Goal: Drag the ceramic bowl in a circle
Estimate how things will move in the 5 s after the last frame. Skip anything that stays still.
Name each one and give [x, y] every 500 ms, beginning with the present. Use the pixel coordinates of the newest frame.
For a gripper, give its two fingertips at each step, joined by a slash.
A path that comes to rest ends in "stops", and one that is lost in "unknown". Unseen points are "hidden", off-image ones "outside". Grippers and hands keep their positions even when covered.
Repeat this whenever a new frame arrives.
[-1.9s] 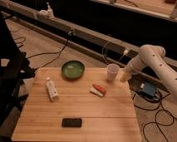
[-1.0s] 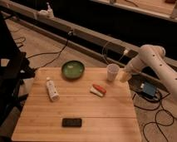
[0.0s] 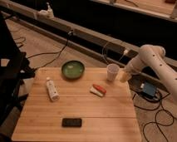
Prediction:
robot's right gripper: [122, 82]/[125, 70] [122, 82]/[125, 71] [113, 80]/[115, 67] [101, 78]/[102, 65] [85, 81]/[86, 68] [86, 80]/[86, 68] [78, 76]/[78, 64] [74, 79]/[73, 67] [74, 81]/[74, 70] [74, 80]/[74, 74] [73, 79]/[73, 78]

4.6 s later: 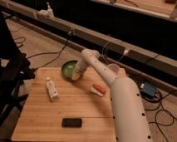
green ceramic bowl: [73, 70] [77, 71] [80, 71] [82, 72] [79, 74] [76, 75] [83, 75] [85, 73] [78, 72] [77, 76] [78, 76]
robot's right gripper: [74, 80]/[74, 75] [73, 79]/[73, 79] [80, 81]/[80, 80] [85, 76]/[85, 75] [73, 77]/[73, 76] [73, 82]/[73, 81] [88, 84]/[88, 83] [88, 79]/[88, 78] [78, 78]/[78, 77] [77, 84]/[77, 83] [88, 84]/[88, 83]

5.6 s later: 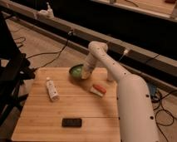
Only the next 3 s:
green ceramic bowl: [80, 72] [81, 74] [82, 76] [83, 75] [75, 76] [73, 79] [80, 78]
robot's right gripper: [83, 78]/[83, 78] [75, 82]/[75, 81] [83, 86]/[82, 85] [87, 82]/[87, 81] [77, 82]/[77, 81] [77, 87]/[76, 86] [87, 84]/[87, 84]

